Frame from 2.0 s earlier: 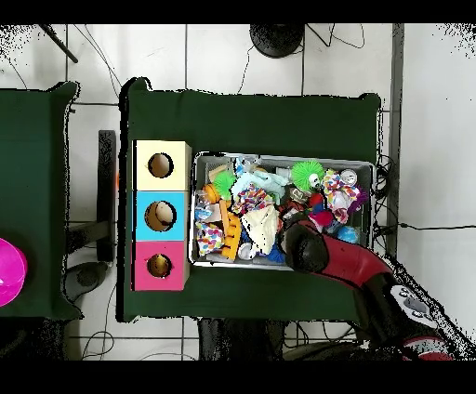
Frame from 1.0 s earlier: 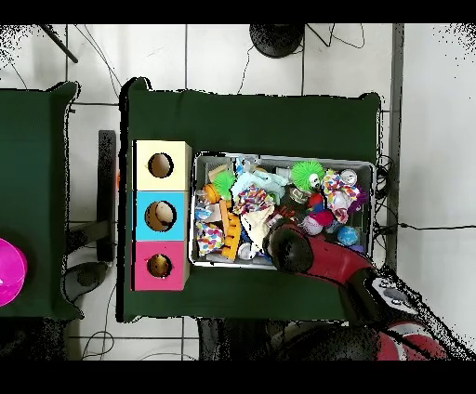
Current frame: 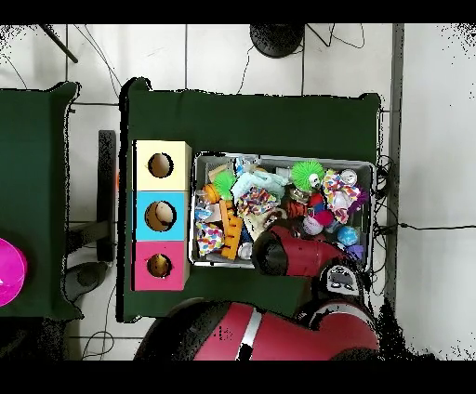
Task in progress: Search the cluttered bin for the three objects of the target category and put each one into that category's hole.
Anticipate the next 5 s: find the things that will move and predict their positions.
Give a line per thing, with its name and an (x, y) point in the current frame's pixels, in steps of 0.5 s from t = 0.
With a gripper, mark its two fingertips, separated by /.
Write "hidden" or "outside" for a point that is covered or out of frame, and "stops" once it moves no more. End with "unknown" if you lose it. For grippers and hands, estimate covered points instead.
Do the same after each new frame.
orange striped tiger toy: (295, 210) (301, 208) (303, 208) (305, 207) (307, 205) (307, 206) (300, 197) (303, 196) (303, 196) (305, 209) (301, 222)
pale yellow cloth: (263, 223) (267, 220) (270, 219) (272, 220) (273, 220) (274, 221) (271, 221) (270, 221) (270, 221) (273, 220) (275, 219)
green spiky toy with eyes: (308, 175) (309, 174) (309, 173) (309, 172) (310, 171) (310, 171) (315, 170) (316, 170) (316, 170) (314, 174) (313, 176)
white baseball: (313, 225) (312, 225) (316, 225) (327, 230) (328, 229) (329, 228) (318, 227) (310, 227) stops
gripper: (279, 214)/(290, 221) (297, 217)/(297, 217) (306, 215)/(306, 215) (305, 212)/(317, 218) (309, 212)/(320, 218) (309, 210)/(319, 218) (299, 201)/(310, 207) (294, 191)/(305, 196) (302, 196)/(302, 196) (304, 200)/(304, 200) (306, 223)/(306, 223)

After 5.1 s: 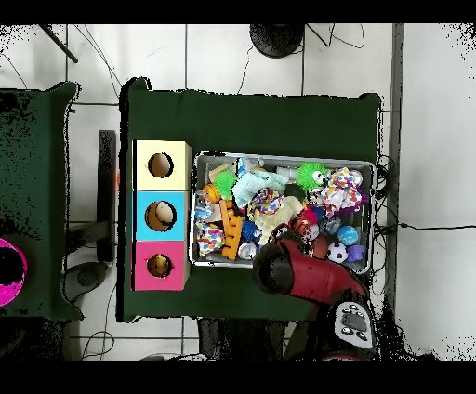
orange striped tiger toy: (298, 226) (282, 230) (261, 232) (239, 231) (222, 237) (205, 253) (183, 277) (167, 292) (164, 300) (164, 309) hidden
gripper: (300, 231)/(300, 231) (283, 235)/(283, 235) (261, 238)/(261, 238) (238, 237)/(238, 238) (221, 235)/(221, 235) (204, 257)/(204, 257) (183, 284)/(183, 284) (158, 299)/(158, 299) (162, 301)/(162, 301) (158, 315)/(158, 315) (144, 338)/(145, 338)

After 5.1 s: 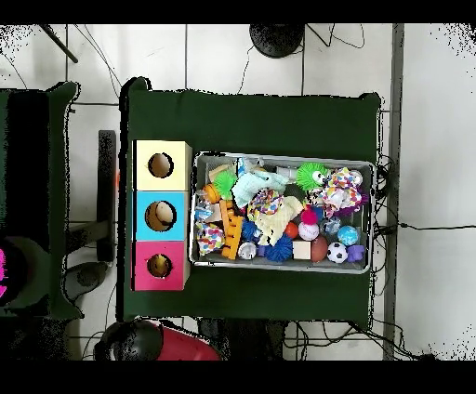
gripper: (143, 341)/(143, 341) (139, 348)/(139, 348) (150, 319)/(150, 319) (170, 292)/(170, 292) (177, 283)/(177, 283) (183, 270)/(183, 270) (170, 265)/(170, 265) (155, 263)/(155, 263) (147, 255)/(147, 255) stops

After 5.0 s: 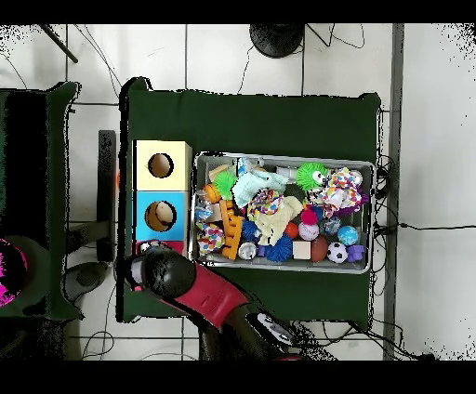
gripper: (149, 257)/(149, 257) (133, 282)/(133, 282) (96, 313)/(96, 313) (99, 306)/(99, 306) (119, 293)/(119, 293) (123, 300)/(123, 300) (132, 300)/(132, 300) (135, 304)/(135, 304) (137, 305)/(137, 305) (145, 307)/(145, 307) (155, 297)/(155, 297)

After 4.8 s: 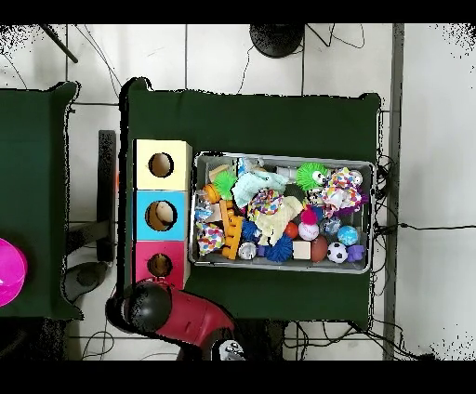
gripper: (155, 297)/(155, 297) (155, 297)/(155, 297) (154, 300)/(154, 300) (154, 298)/(154, 298) (157, 294)/(157, 294) (161, 265)/(161, 265) (159, 244)/(159, 244) (150, 230)/(150, 230) (141, 226)/(141, 226) (136, 222)/(136, 222) (134, 220)/(134, 220)

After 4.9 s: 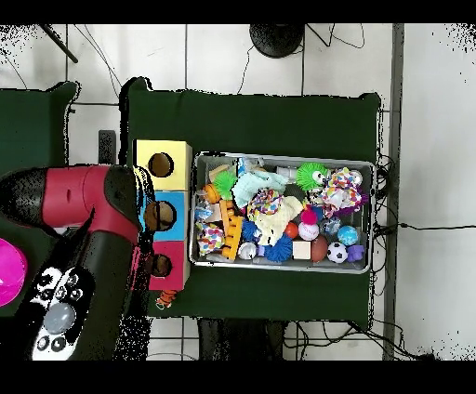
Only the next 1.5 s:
gripper: (133, 220)/(133, 220) (137, 221)/(137, 221) (173, 196)/(173, 196) (201, 190)/(201, 190)

